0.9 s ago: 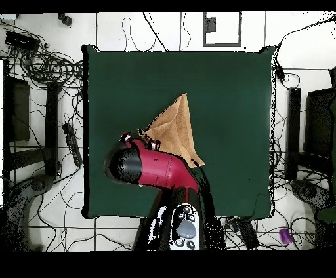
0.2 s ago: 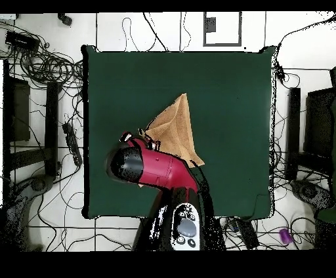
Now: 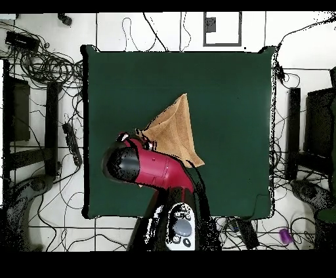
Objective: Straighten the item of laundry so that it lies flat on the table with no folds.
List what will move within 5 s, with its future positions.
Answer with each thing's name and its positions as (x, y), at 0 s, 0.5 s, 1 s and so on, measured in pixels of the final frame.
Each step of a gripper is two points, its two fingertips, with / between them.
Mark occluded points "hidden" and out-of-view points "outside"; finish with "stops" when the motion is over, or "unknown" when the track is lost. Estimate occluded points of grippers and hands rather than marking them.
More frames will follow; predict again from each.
tan towel: (169, 145) (161, 146) (159, 146) (159, 146) (159, 145) (158, 145) (156, 144) (151, 144) (149, 143) stops
gripper: (144, 136)/(144, 136) (131, 140)/(131, 140) (124, 144)/(124, 144) (127, 144)/(127, 144) (128, 142)/(128, 142) (128, 140)/(128, 140) (123, 136)/(123, 136) (117, 137)/(117, 137) (116, 133)/(116, 133) (115, 124)/(124, 129) (116, 120)/(126, 126)

